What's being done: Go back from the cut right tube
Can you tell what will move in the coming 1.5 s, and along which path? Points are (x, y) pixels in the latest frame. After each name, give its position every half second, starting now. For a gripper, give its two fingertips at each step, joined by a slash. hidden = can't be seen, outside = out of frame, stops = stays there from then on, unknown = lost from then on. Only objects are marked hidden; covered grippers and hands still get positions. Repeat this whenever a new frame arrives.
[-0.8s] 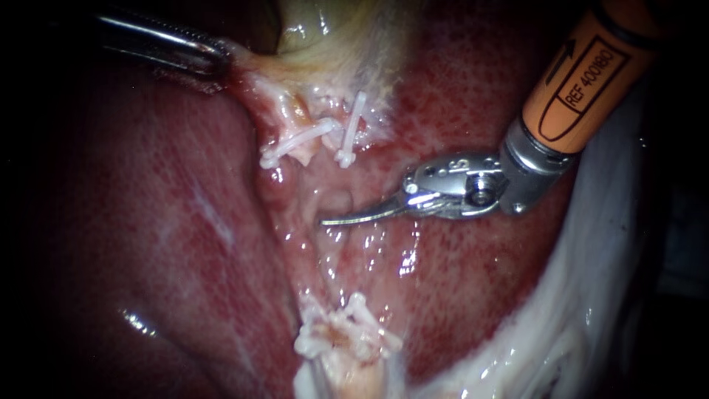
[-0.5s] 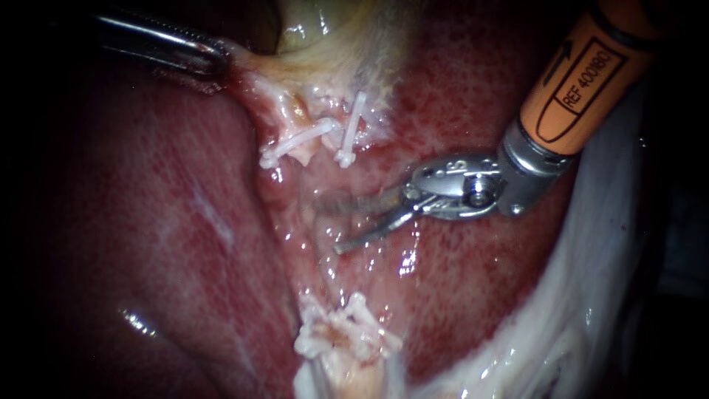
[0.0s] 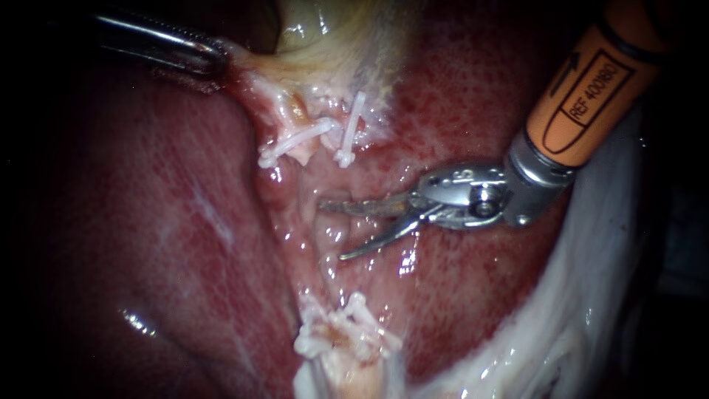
gallbladder with clipped tube ends: (321, 73) (321, 73) (326, 78) (338, 85)
left gripper: (236, 57)/(223, 83) (234, 55)/(220, 82) (243, 67)/(229, 91) (275, 124)/(261, 146)
right gripper: (318, 205)/(340, 258) (412, 198)/(417, 265) (445, 188)/(449, 255) (445, 188)/(449, 255)

